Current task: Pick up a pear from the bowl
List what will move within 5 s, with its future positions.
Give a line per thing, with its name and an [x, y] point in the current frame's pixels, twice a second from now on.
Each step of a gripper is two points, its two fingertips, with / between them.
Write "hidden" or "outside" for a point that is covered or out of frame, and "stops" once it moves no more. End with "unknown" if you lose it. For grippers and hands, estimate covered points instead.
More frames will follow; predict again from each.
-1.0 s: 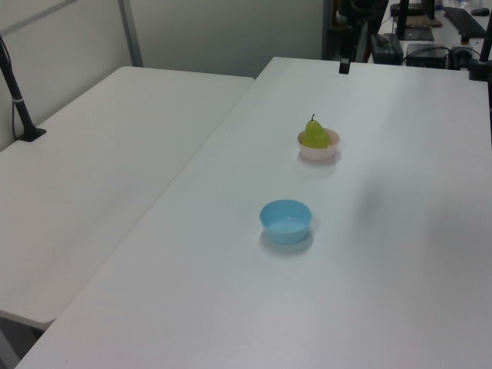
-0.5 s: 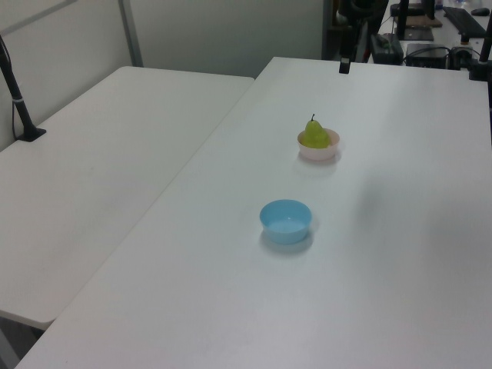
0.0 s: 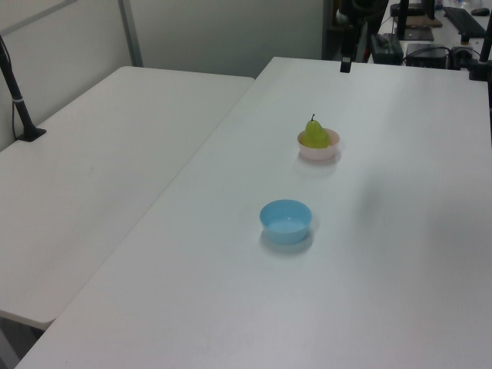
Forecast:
green pear: [315, 137] [315, 137] [315, 137] [315, 137] [315, 137] [315, 137] [315, 136] [316, 133] [318, 118] [327, 90] [338, 72]
gripper: [350, 61]/[345, 72] [348, 64]/[351, 77] [337, 79]/[338, 92] [324, 93]/[324, 108] [319, 109]/[318, 125] [316, 120]/[316, 132] [317, 127]/[317, 137] [316, 127]/[317, 136] [319, 113]/[319, 122] [331, 78]/[331, 86] [339, 63]/[338, 70]

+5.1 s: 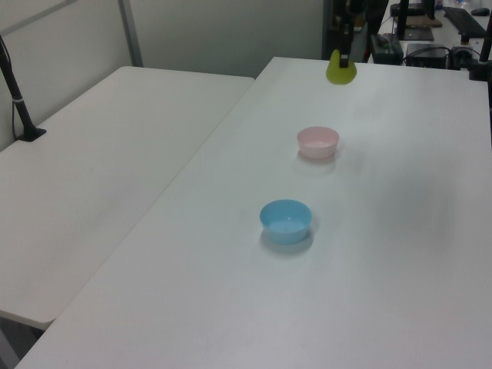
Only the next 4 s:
green pear: [341, 68] [352, 70] [346, 87] [341, 98] [341, 104] stops
gripper: [343, 60]/[343, 67] [355, 60]/[356, 66] [348, 80]/[349, 87] [344, 89]/[344, 97] [344, 96]/[344, 103] [344, 90]/[344, 102] [345, 57]/[346, 69] [360, 32]/[356, 43] [357, 49]/[354, 60]

